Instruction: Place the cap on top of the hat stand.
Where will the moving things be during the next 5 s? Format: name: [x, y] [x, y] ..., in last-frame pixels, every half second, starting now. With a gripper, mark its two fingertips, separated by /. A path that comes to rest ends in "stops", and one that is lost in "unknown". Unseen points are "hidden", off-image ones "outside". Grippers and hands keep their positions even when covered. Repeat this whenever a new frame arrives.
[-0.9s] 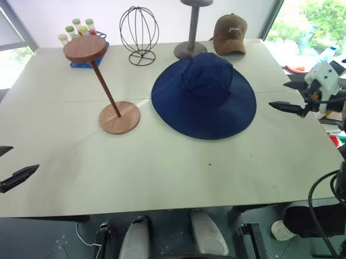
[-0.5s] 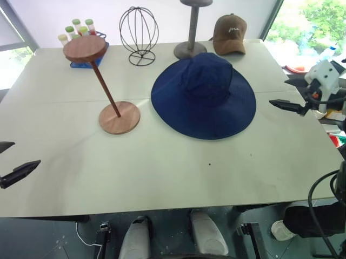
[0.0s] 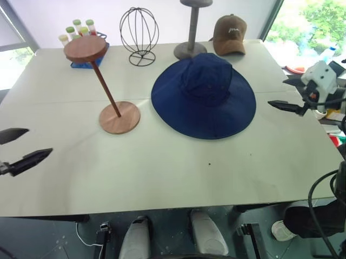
navy blue wide-brim hat: [204, 96] [204, 96] [204, 96] [202, 92] [199, 83] [199, 83] [198, 81] [198, 78] [184, 48] [171, 35] [157, 32]
left gripper: [29, 130]/[53, 149] [97, 121]/[103, 149] [110, 118]/[114, 145] [108, 117]/[114, 144] [108, 117]/[115, 144] [111, 114]/[118, 142] [110, 112]/[118, 139] [108, 109]/[116, 136] [90, 101]/[105, 128] [44, 85]/[69, 111] [29, 88]/[58, 111]
right gripper: [282, 81]/[267, 102] [218, 110]/[215, 139] [223, 120]/[216, 145] [218, 110]/[211, 134] [217, 97]/[208, 120] [210, 91]/[203, 113] [209, 92]/[203, 106] [209, 92]/[206, 97] [186, 38]/[187, 42] [171, 5]/[173, 9] outside

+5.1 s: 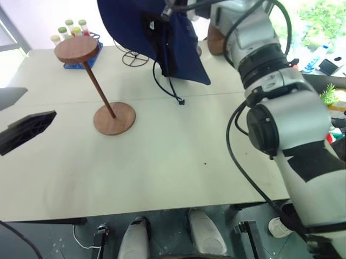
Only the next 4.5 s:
navy blue wide-brim hat: [154, 31] [150, 28] [89, 42] [71, 62] [73, 87] [86, 97] [88, 96] [91, 100] stops
left gripper: [28, 90]/[57, 112] [17, 86]/[46, 106] [3, 86]/[20, 105] outside outside outside outside outside outside outside
right gripper: outside outside outside [34, 66]/[35, 71] [64, 113]/[65, 117] [94, 154]/[96, 156] [94, 151]/[97, 154] [105, 155]/[116, 161] [141, 132]/[148, 149] [182, 103]/[184, 133]

